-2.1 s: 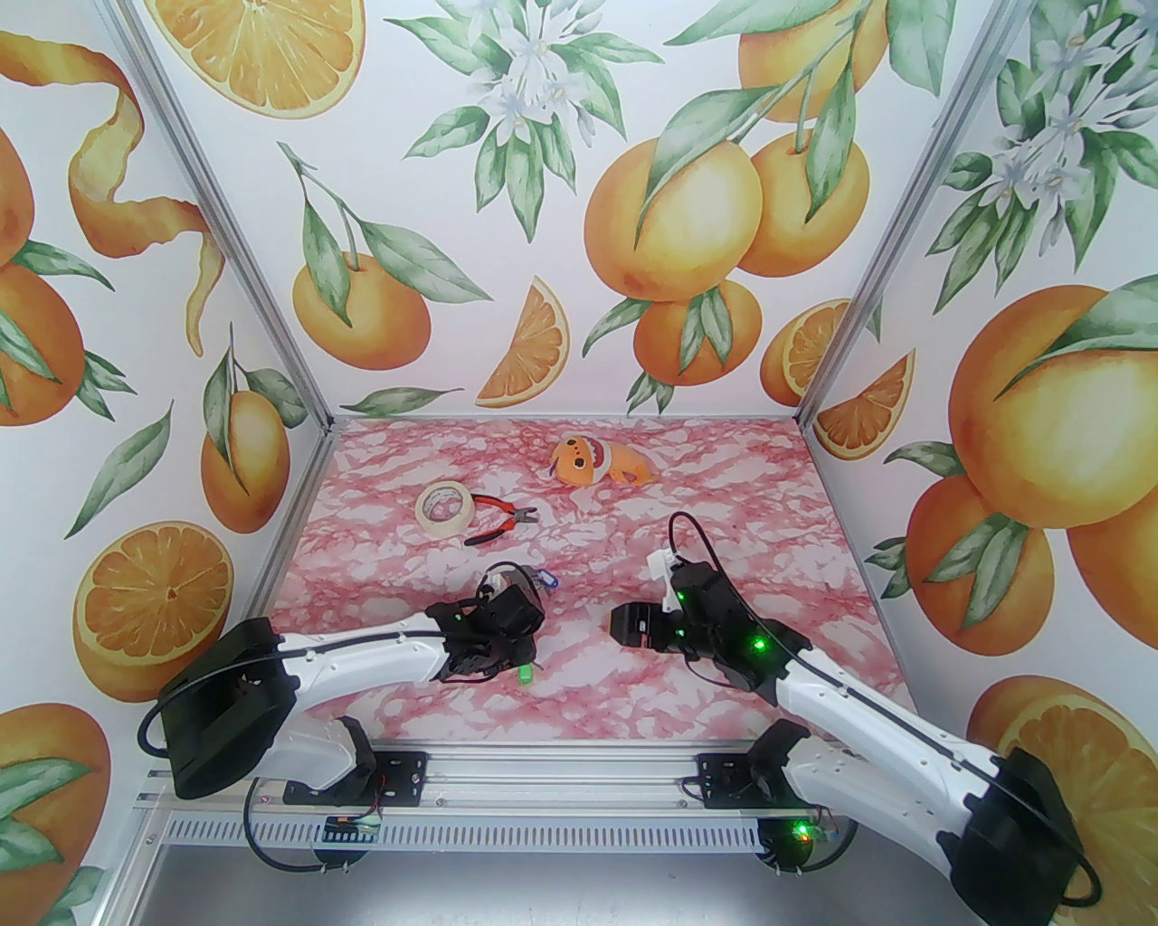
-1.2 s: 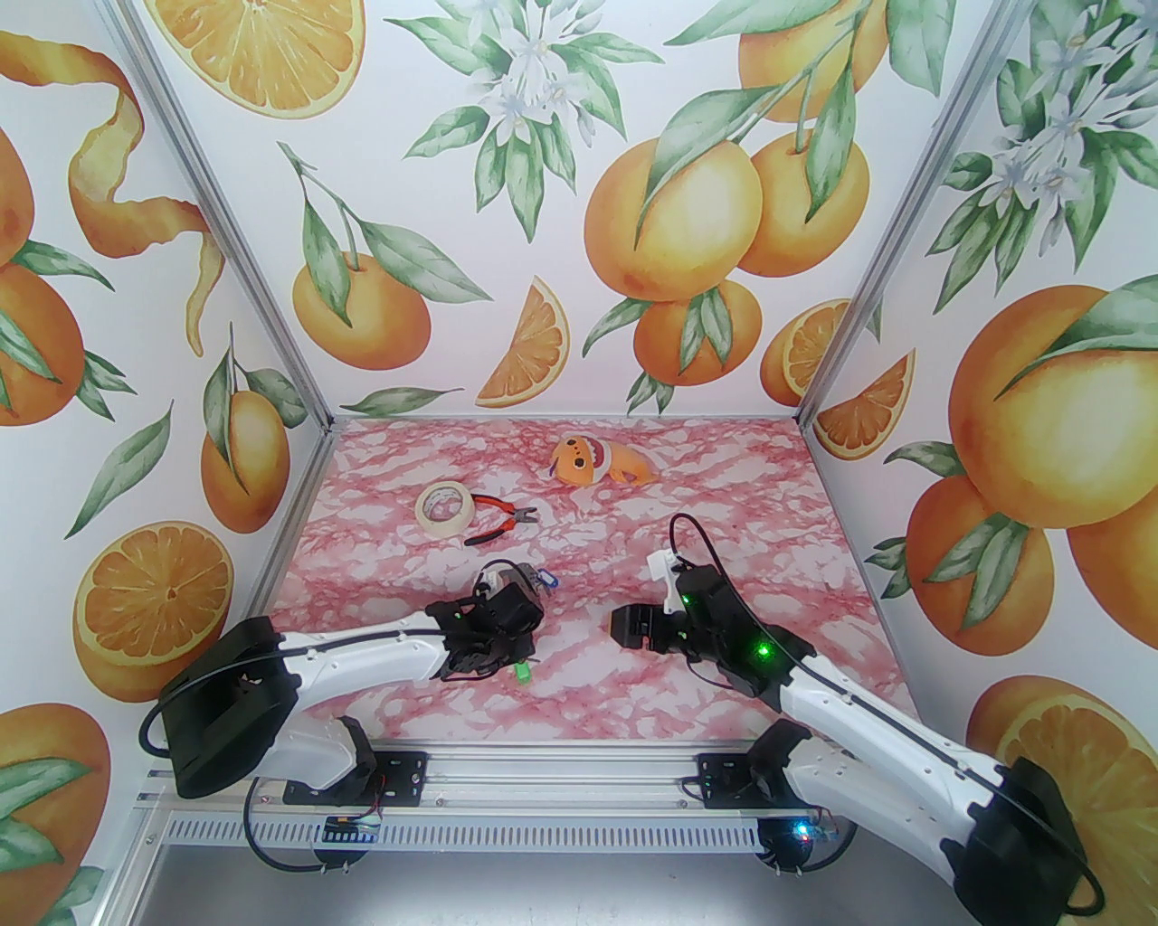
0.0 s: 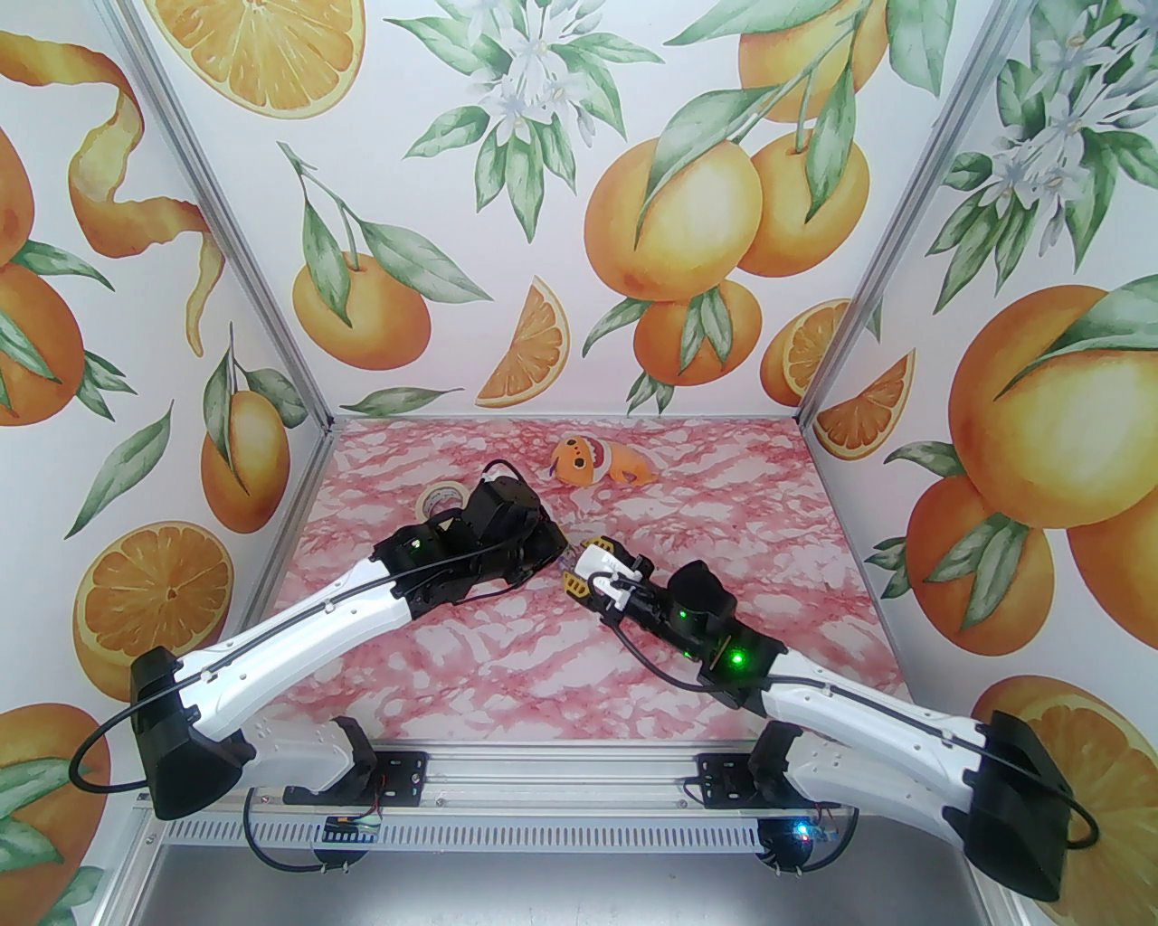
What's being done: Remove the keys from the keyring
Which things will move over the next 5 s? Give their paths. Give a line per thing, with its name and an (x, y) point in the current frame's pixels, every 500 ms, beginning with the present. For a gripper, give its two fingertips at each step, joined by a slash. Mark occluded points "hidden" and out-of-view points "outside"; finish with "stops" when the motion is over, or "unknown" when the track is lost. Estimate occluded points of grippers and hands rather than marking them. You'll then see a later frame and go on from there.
metal keyring plate with blue tag: (552, 564) (555, 566) (558, 567) (561, 568) (563, 566) (563, 562) (564, 563) (566, 568) (570, 567) (578, 556) (573, 570)
left gripper: (554, 548)/(557, 552) (555, 546)/(559, 549) (557, 543)/(561, 547) (559, 541)/(563, 544) (561, 535)/(565, 539) (561, 531)/(565, 535) (555, 523)/(561, 530) (544, 511)/(555, 524) (541, 508)/(556, 530) (560, 525)/(572, 552) (564, 529)/(572, 547)
right gripper: (586, 541)/(563, 577) (582, 538)/(561, 572) (578, 535)/(560, 567) (574, 532)/(559, 562) (570, 530)/(561, 548) (569, 529)/(563, 539) (570, 527)/(567, 534) (573, 526)/(572, 532) (575, 524)/(575, 530) (572, 529)/(572, 535) (572, 534)/(572, 539)

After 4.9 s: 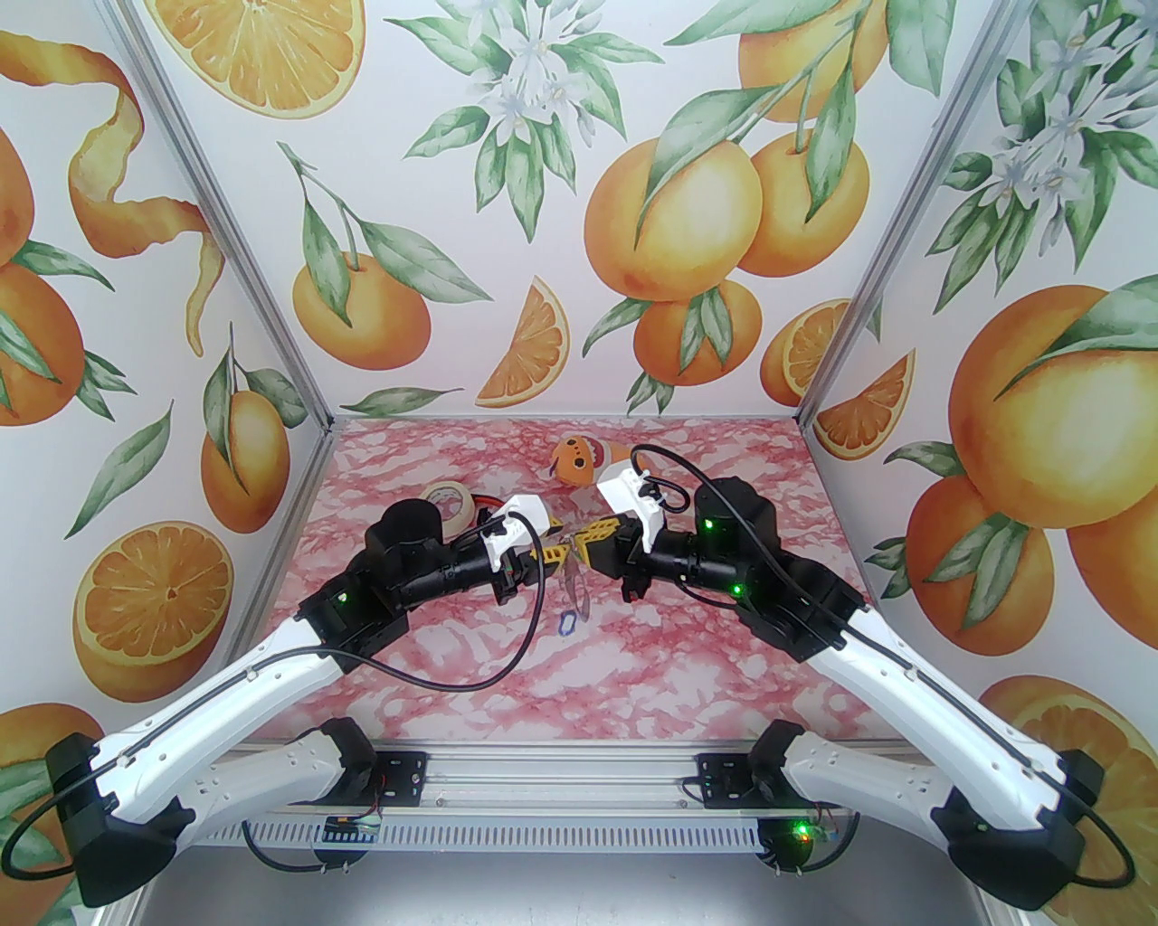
metal keyring plate with blue tag: (574, 568) (571, 577) (571, 566) (586, 554) (590, 545) (593, 545) (598, 548) (602, 552) (605, 554) (608, 557) (606, 568)
key with green tag: (577, 550) (577, 556) (579, 553) (591, 541) (597, 547) (601, 547) stops
left gripper: (563, 528)/(572, 548) (567, 534)/(572, 545) (570, 537)/(572, 543) (579, 526)/(579, 531) (578, 507)/(582, 527) (581, 508)/(587, 535) (587, 519)/(595, 549) (593, 530)/(602, 562) (596, 525)/(603, 550) (599, 521)/(603, 537) (601, 530)/(603, 539)
right gripper: (572, 534)/(572, 539) (573, 535)/(573, 540) (575, 537)/(575, 542) (587, 527)/(587, 532) (594, 521)/(594, 526) (597, 517)/(597, 522) (600, 514)/(600, 519) (602, 510)/(602, 515) (602, 515)/(602, 520) (601, 519)/(601, 524) (607, 522)/(607, 528)

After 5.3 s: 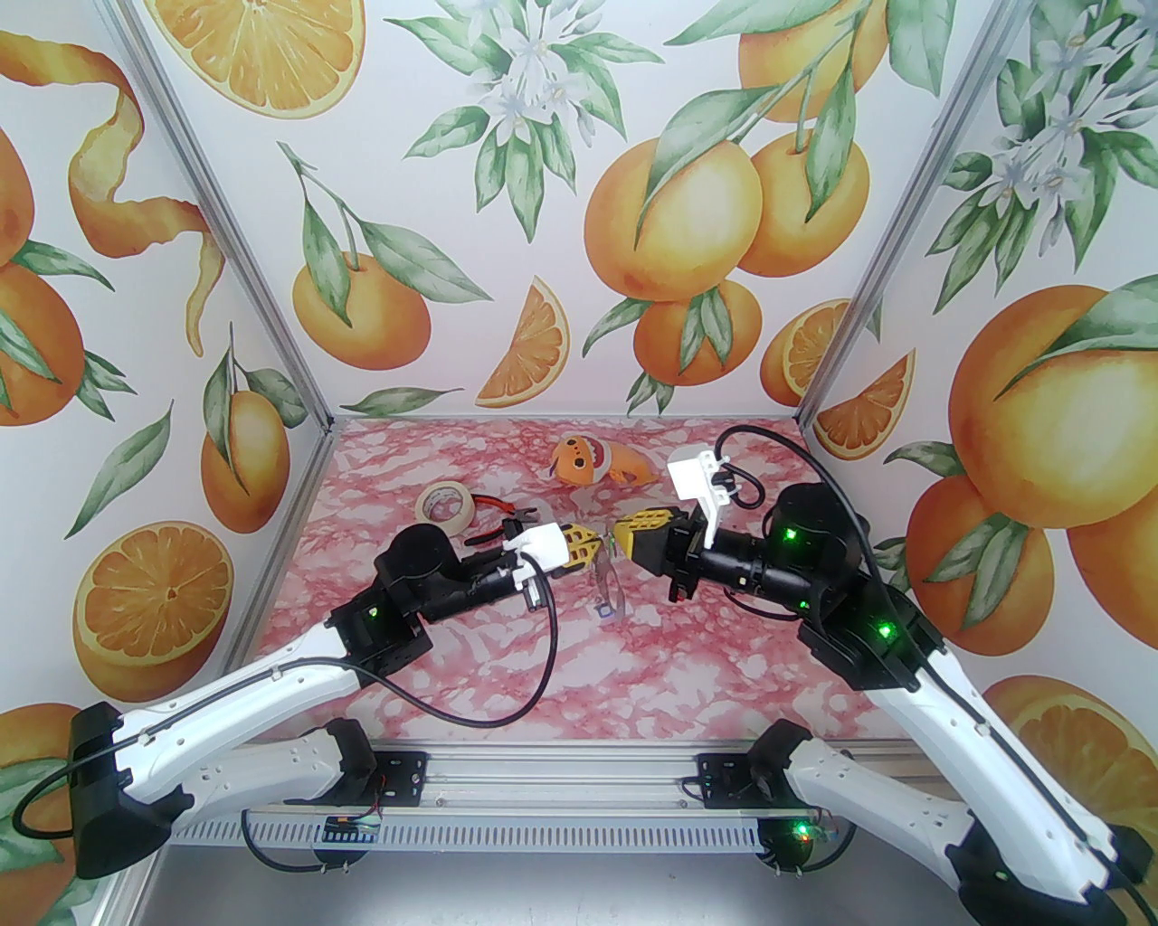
metal keyring plate with blue tag: (608, 573) (601, 566) (601, 581) (605, 572) (607, 574) (603, 574) (605, 568) (607, 560) (610, 552) (610, 548) (602, 555)
left gripper: (603, 535)/(603, 541) (601, 537)/(601, 543) (604, 543)/(604, 548) (605, 538)/(605, 544) (609, 536)/(609, 541) (612, 536)/(612, 542) (611, 533)/(612, 541) (600, 532)/(604, 550) (590, 531)/(596, 559) (582, 528)/(591, 564) (590, 519)/(598, 554)

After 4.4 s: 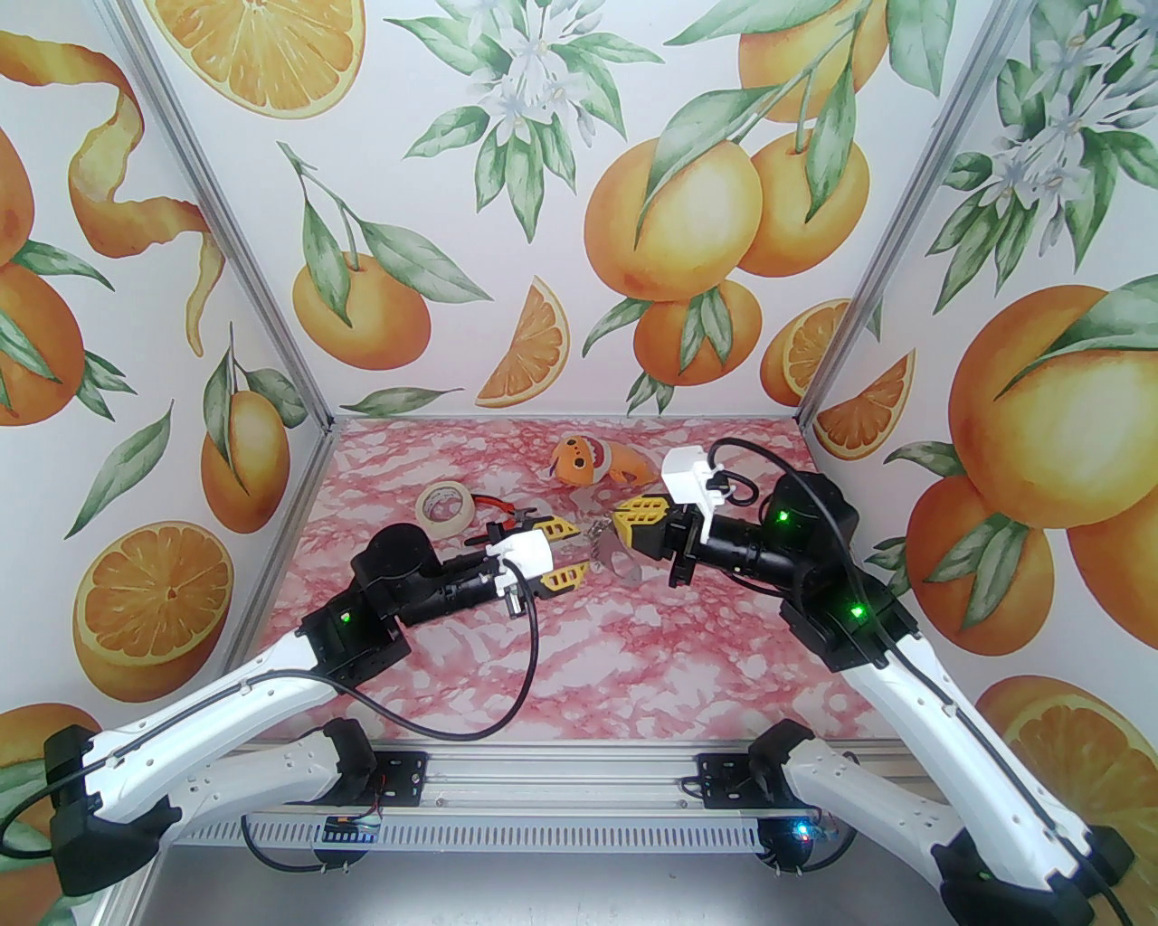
metal keyring plate with blue tag: (612, 546) (604, 554) (605, 562) (612, 570) (625, 587) (611, 579) (603, 570) (604, 565) (607, 552) stops
key with green tag: (608, 534) (605, 543) (604, 544) (605, 545) (608, 548) (606, 549) (607, 559) (607, 553) (605, 535) stops
left gripper: (581, 530)/(590, 566) (589, 521)/(596, 556) (596, 522)/(601, 549) (600, 527)/(603, 544) (603, 531)/(603, 536) (605, 526)/(605, 531) (606, 527)/(606, 532) (607, 525)/(607, 530) (608, 519)/(609, 524) stops
right gripper: (610, 508)/(610, 514) (605, 520)/(605, 525) (603, 524)/(603, 530) (603, 523)/(603, 528) (605, 527)/(605, 532) (608, 537)/(608, 542) (603, 540)/(603, 545) (609, 530)/(605, 543) (621, 511)/(610, 538) (618, 506)/(611, 530) (614, 513)/(611, 527)

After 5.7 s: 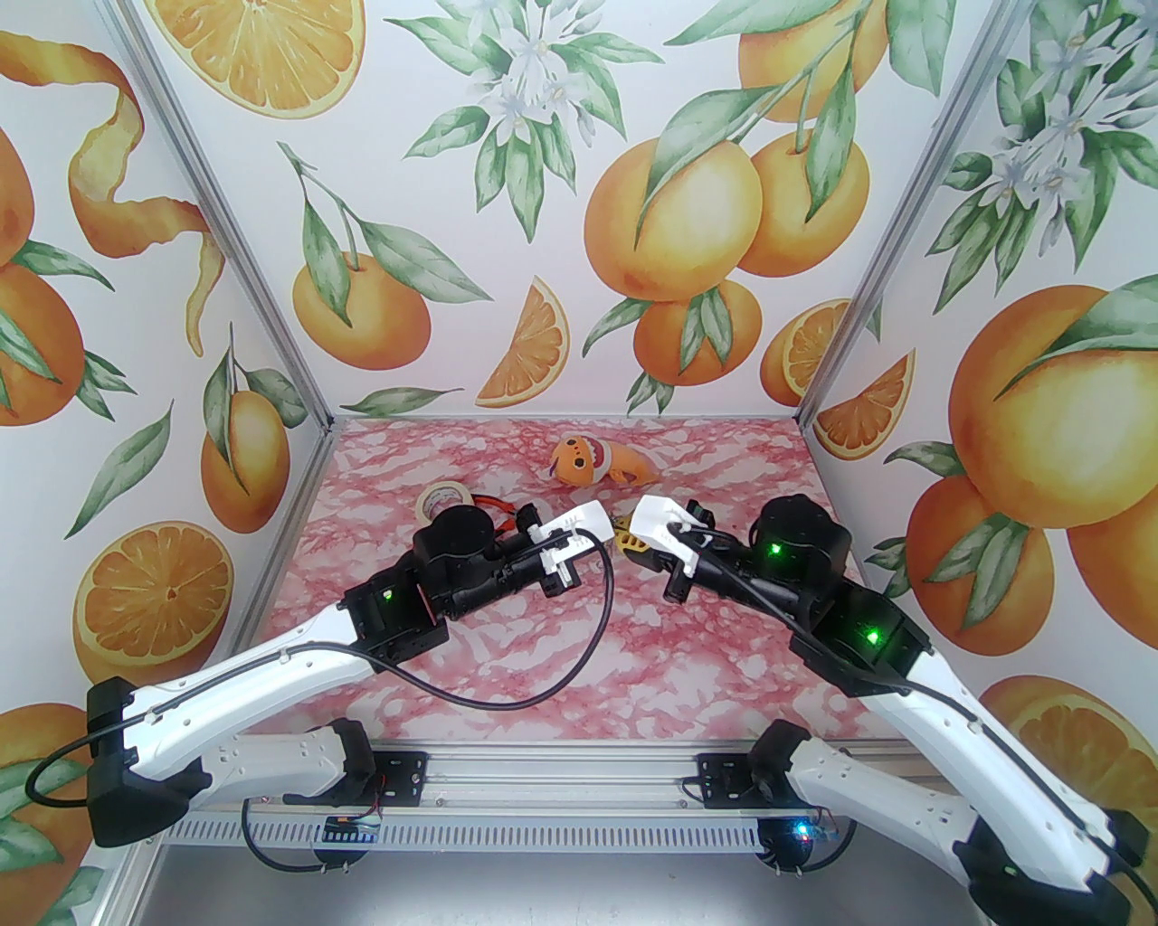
right gripper: (615, 528)/(613, 534) (616, 516)/(615, 521) (616, 507)/(616, 512) (617, 510)/(617, 515) (618, 510)/(618, 515) (620, 509)/(620, 515) (621, 508)/(621, 514) stops

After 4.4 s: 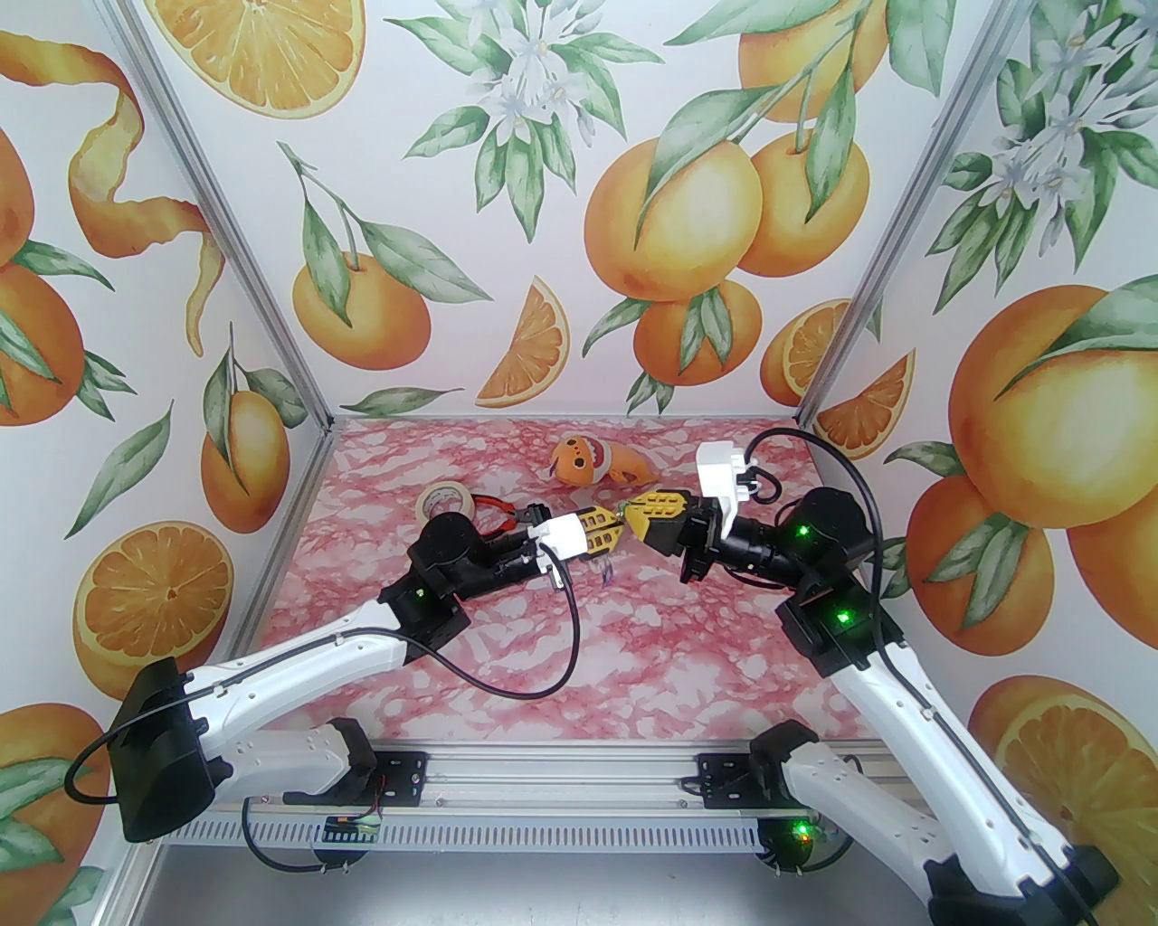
metal keyring plate with blue tag: (617, 535) (617, 526) (620, 532) (624, 538) (628, 541) (626, 542) (622, 544) (621, 542) (623, 549) (624, 560) (623, 569)
key with green tag: (621, 515) (622, 515) (626, 517) (628, 517) (630, 522) (630, 532) (628, 538) (632, 539) (636, 544) (632, 554) (622, 561)
left gripper: (622, 517)/(624, 523) (622, 519)/(624, 524) (624, 519)/(625, 524) (624, 518)/(625, 524) (626, 517)/(626, 523) (629, 518)/(629, 524) (628, 519)/(628, 524) (627, 517)/(627, 522) (623, 513)/(626, 526) (612, 507)/(620, 536) (606, 515)/(614, 554)
right gripper: (624, 506)/(624, 512) (628, 512)/(628, 517) (632, 514)/(632, 520) (632, 517)/(632, 523) (633, 522)/(633, 528) (633, 528)/(633, 533) (634, 530)/(634, 535) (637, 529)/(637, 534) (639, 527)/(639, 533) (634, 528)/(634, 533) (625, 532)/(625, 537)

